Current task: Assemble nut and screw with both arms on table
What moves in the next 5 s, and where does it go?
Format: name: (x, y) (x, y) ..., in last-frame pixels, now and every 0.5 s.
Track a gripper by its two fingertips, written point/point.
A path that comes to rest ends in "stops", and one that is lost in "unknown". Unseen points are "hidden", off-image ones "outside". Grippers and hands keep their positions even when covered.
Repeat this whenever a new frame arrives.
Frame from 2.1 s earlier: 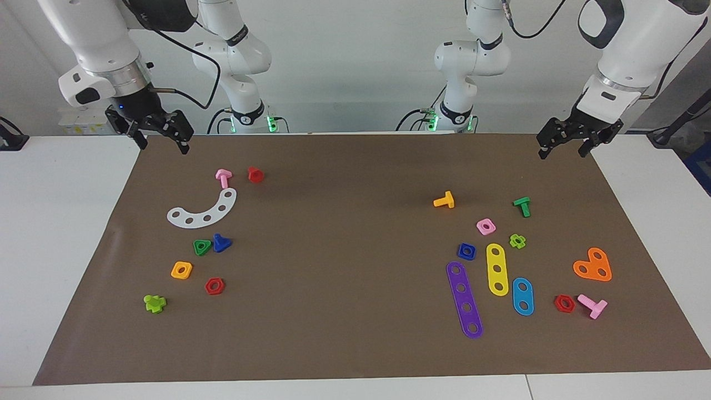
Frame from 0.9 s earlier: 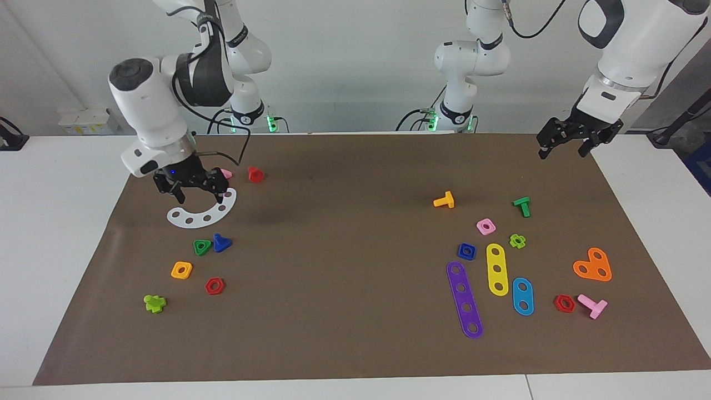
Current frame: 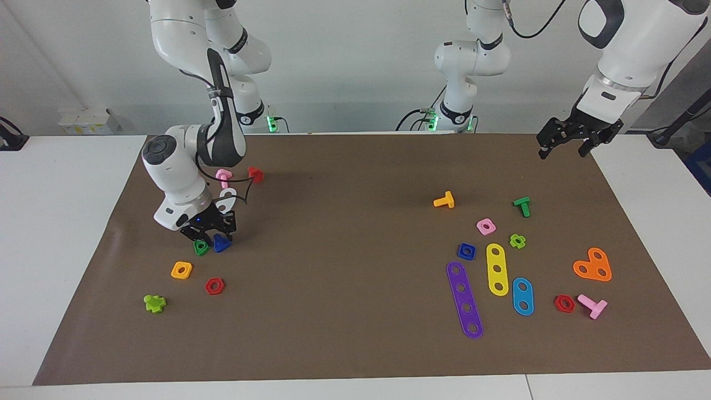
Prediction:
blue triangular-head screw: (221, 242) (221, 242) (223, 242) (246, 233) (313, 231) (355, 242) (367, 248) stops
robot's left gripper: (545, 155)/(582, 153) (545, 155)/(582, 153) (545, 155)/(582, 153) (545, 155)/(582, 153) (545, 155)/(582, 153) (545, 155)/(582, 153) (545, 155)/(582, 153) (545, 155)/(582, 152) (546, 158)/(584, 156) (537, 166)/(574, 164) (511, 185)/(547, 182)
robot's right gripper: (209, 244)/(230, 239) (214, 244)/(227, 241) (217, 244)/(224, 242) (229, 234)/(236, 233) (313, 226)/(320, 226) (362, 247)/(369, 247) (364, 248)/(371, 248) (343, 245)/(371, 246) (246, 212)/(285, 217) (164, 179)/(204, 183) (126, 161)/(167, 165)

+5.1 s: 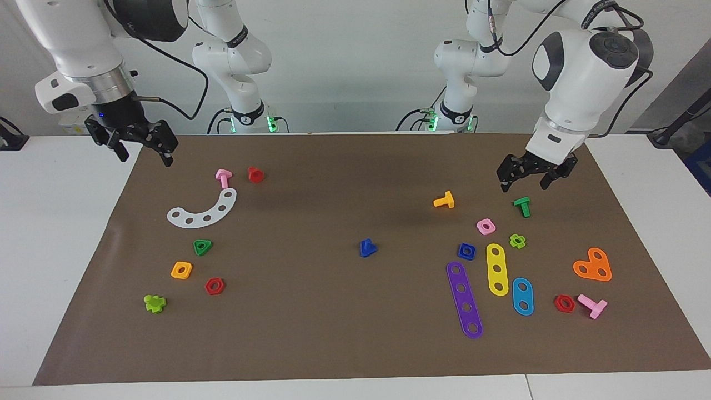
blue square nut: (467, 251) (467, 251) (467, 251) (467, 251) (467, 251) (467, 251) (467, 251) (467, 251) (466, 251) (464, 251) (443, 250)
robot's left gripper: (507, 189)/(543, 186) (490, 204)/(526, 200) (465, 217)/(500, 214) (422, 239)/(455, 237) (444, 245)/(474, 246) (466, 250)/(494, 256) (458, 250)/(484, 258) (455, 249)/(479, 257) (454, 248)/(475, 256) (458, 249)/(472, 255) (441, 249)/(456, 252)
robot's right gripper: (126, 159)/(167, 163) (128, 154)/(170, 159) (143, 150)/(183, 155) stops

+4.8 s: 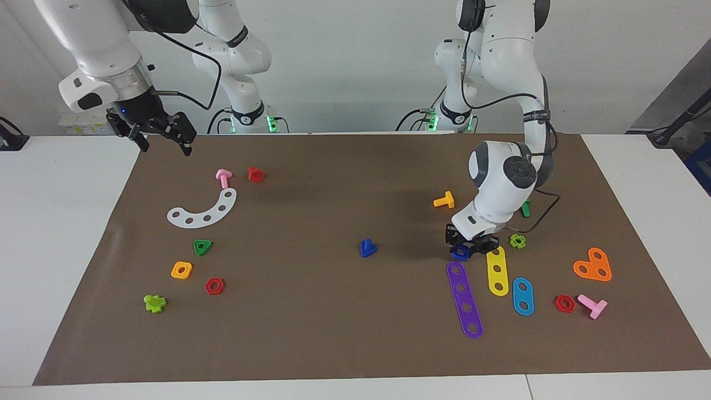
blue square nut: (460, 253) (415, 244) (384, 241) (372, 239) (370, 243) stops
robot's left gripper: (453, 251)/(468, 255) (407, 243)/(423, 245) (377, 241)/(392, 242) (362, 239)/(378, 239) (363, 243)/(378, 243) (361, 244)/(376, 244) (359, 245)/(382, 244) (400, 262)/(430, 257) (517, 255)/(548, 252) (545, 209)/(578, 206) (542, 166)/(578, 165)

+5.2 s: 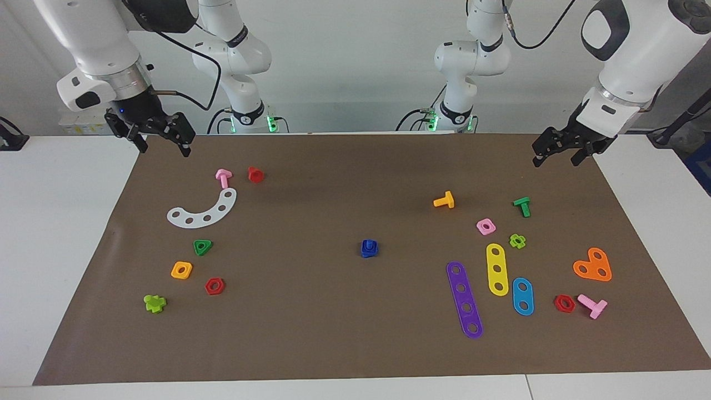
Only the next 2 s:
robot's left gripper: (539, 163)/(575, 162) (544, 172)/(580, 170) (545, 172)/(583, 170) (555, 172)/(592, 168) (569, 170)/(605, 165)

